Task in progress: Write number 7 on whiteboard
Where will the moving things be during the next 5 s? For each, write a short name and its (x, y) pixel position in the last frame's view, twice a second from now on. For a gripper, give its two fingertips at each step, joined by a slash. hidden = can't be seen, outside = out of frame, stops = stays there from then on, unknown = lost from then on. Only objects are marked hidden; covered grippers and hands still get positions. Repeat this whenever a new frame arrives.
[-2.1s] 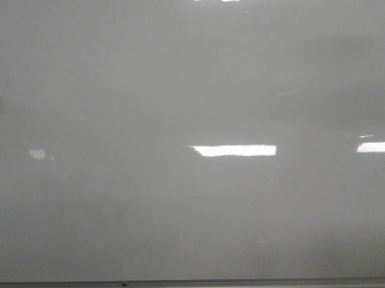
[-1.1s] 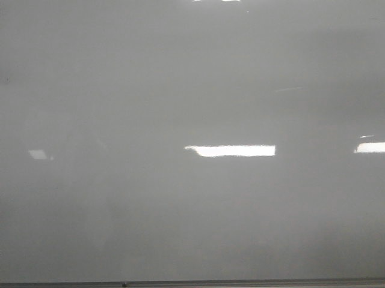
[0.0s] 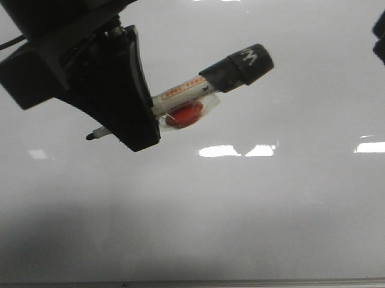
whiteboard marker with taped red magnet: (186, 96) (192, 93) (207, 80) (228, 60) (263, 37) (355, 1) (334, 12) (314, 23) (293, 37) (278, 87) (270, 46)
left gripper: (146, 145)/(150, 132) (153, 142)/(158, 129) (145, 121)/(150, 103) (125, 89)/(131, 60) (109, 62)/(115, 26) outside outside outside (6, 19)/(2, 12) (10, 15)/(11, 8) (84, 41)/(88, 28)
right gripper: (378, 54)/(376, 31) (276, 84)/(272, 61) (249, 83)/(242, 62) (276, 61)/(265, 42) (298, 43)/(284, 26) outside outside outside (312, 35)/(310, 27) (311, 86)/(303, 73) (338, 43)/(319, 26)

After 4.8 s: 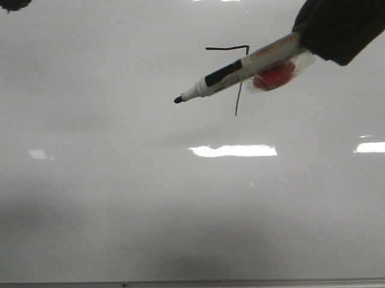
whiteboard marker with taped red magnet: (272, 58) (268, 30) (268, 30) hidden hidden hidden hidden hidden hidden hidden hidden
left gripper: (14, 8)/(23, 4) (179, 87)/(178, 61) (215, 84)/(205, 67) outside outside outside outside outside outside outside outside
right gripper: (324, 55)/(307, 36) (358, 27)/(337, 13) (358, 27)/(337, 13) outside outside outside outside outside outside outside outside

